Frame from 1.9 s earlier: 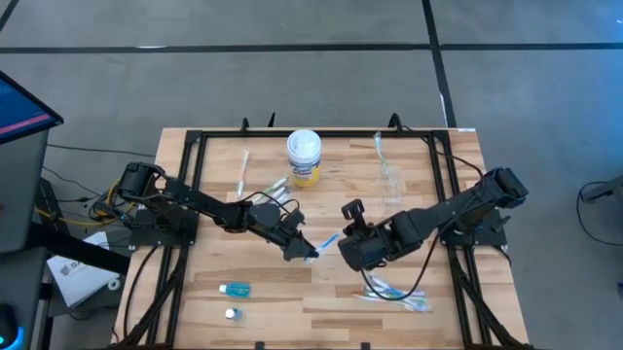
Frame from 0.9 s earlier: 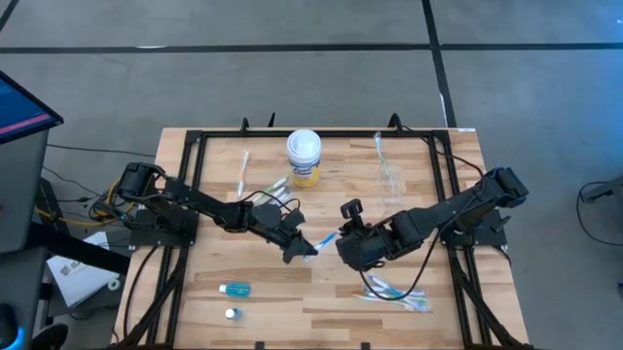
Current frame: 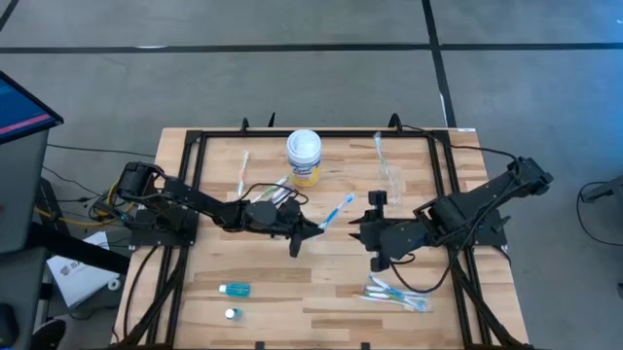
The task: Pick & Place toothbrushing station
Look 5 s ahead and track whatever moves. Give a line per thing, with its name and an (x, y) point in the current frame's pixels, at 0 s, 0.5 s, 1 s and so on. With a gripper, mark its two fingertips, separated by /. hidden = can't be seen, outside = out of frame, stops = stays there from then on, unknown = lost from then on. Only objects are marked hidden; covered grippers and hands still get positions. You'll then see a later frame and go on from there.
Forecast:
blue wrapped toothbrush: (336, 212) (335, 203) (335, 199) (334, 199) (334, 199) (333, 200) (333, 201) (337, 200) (348, 193) (363, 182) (379, 172)
robot's left gripper: (323, 229)/(323, 230) (327, 218)/(327, 219) (327, 216)/(327, 217) (327, 216)/(327, 217) (327, 216)/(327, 217) (327, 216)/(327, 217) (327, 214)/(328, 218) (326, 206)/(328, 216) stops
robot's right gripper: (350, 232)/(350, 223) (354, 217)/(355, 208) (347, 209)/(348, 200) (344, 200)/(343, 191) (333, 198)/(333, 189) (335, 195)/(335, 191) (335, 193)/(335, 193) (340, 193)/(340, 193) (353, 182)/(353, 182) (366, 172)/(366, 172) (384, 162)/(384, 162)

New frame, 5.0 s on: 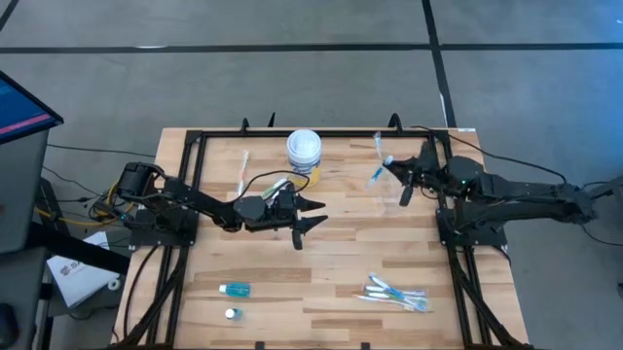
blue wrapped toothbrush: (379, 172) (394, 161) (400, 154) (400, 157) (397, 160) (395, 162) (393, 164) stops
robot's right gripper: (384, 162)/(384, 162) (400, 150)/(400, 150) (407, 143)/(407, 143) (404, 147)/(404, 147) (402, 149)/(402, 149) (397, 150)/(397, 150) (396, 150)/(396, 150) (395, 153)/(396, 153) (394, 155)/(397, 153) (391, 156)/(398, 150) (386, 165)/(391, 157)

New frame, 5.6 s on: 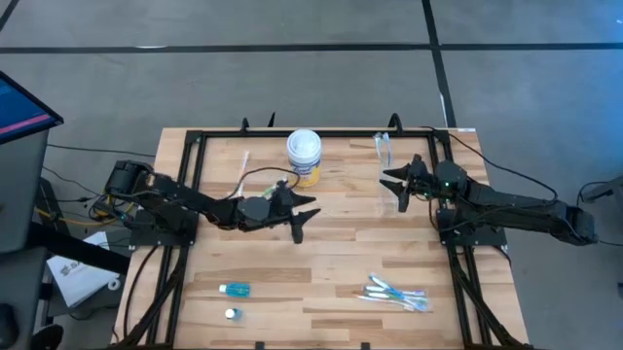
pink wrapped toothbrush: (242, 174) (242, 174) (242, 174) (242, 174) (242, 174) (242, 174) (242, 174) (244, 173) (249, 171) (253, 169) (261, 165)
robot's left gripper: (316, 198)/(320, 208) (290, 188)/(297, 196) (271, 179)/(279, 184) (252, 178)/(261, 182) (238, 182)/(247, 185) (234, 188)/(243, 191) (234, 192)/(243, 194) (239, 194)/(241, 194) (240, 192)/(240, 193) (246, 191)/(246, 191) (253, 186)/(254, 186)

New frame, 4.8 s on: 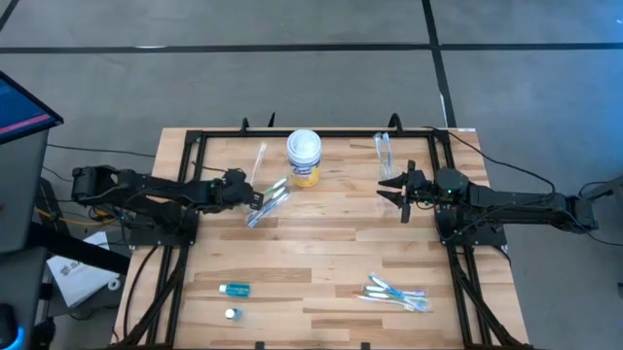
pink wrapped toothbrush: (256, 167) (268, 161) (283, 170) (303, 181) (329, 191) (338, 193) (347, 196) (355, 199) stops
robot's left gripper: (250, 188)/(250, 188) (260, 187)/(261, 187) (274, 195)/(275, 195) (293, 205)/(293, 205) (318, 212)/(318, 212) (335, 218)/(335, 219) (341, 218)/(341, 218) stops
robot's right gripper: (376, 191)/(378, 183) (376, 190)/(378, 183) (376, 192)/(377, 184) (376, 191)/(377, 183) (371, 193)/(372, 185) (371, 193)/(371, 185) (372, 197)/(371, 188) (368, 199)/(367, 190) (359, 199)/(357, 190) (358, 198)/(357, 190) (358, 196)/(358, 195)

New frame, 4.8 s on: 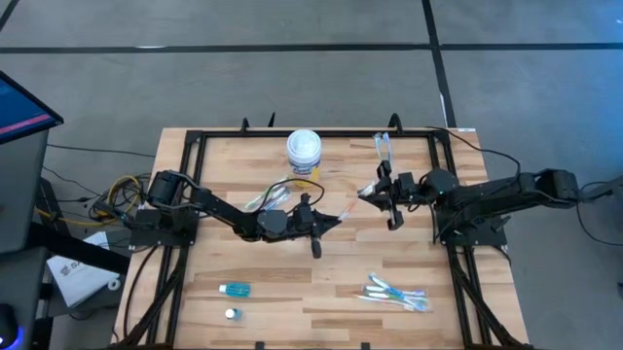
pink wrapped toothbrush: (355, 201) (355, 202) (357, 200) (366, 184) (376, 169) (386, 162) (393, 156) (397, 155) (396, 156) (392, 161) (389, 165)
robot's right gripper: (358, 195)/(358, 193) (358, 196)/(358, 196) (359, 195)/(359, 195) (367, 177)/(367, 177) (377, 161)/(377, 161) (390, 150)/(390, 150) (398, 143)/(398, 143) (402, 142)/(402, 142) (400, 144)/(400, 144) (391, 148)/(391, 148) (388, 151)/(388, 151)

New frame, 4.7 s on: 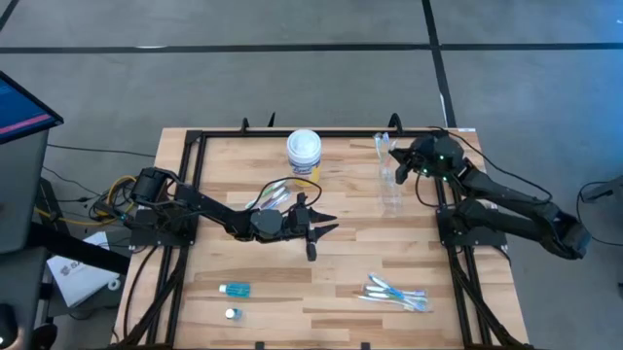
robot's right gripper: (389, 150)/(389, 150) (386, 150)/(386, 150) (384, 152)/(384, 151) (383, 154)/(385, 151) (381, 156)/(383, 153) (381, 158)/(383, 154) (384, 159)/(390, 152) (385, 176)/(388, 169) (385, 213)/(385, 206) (394, 249)/(393, 243) (409, 274)/(408, 268)

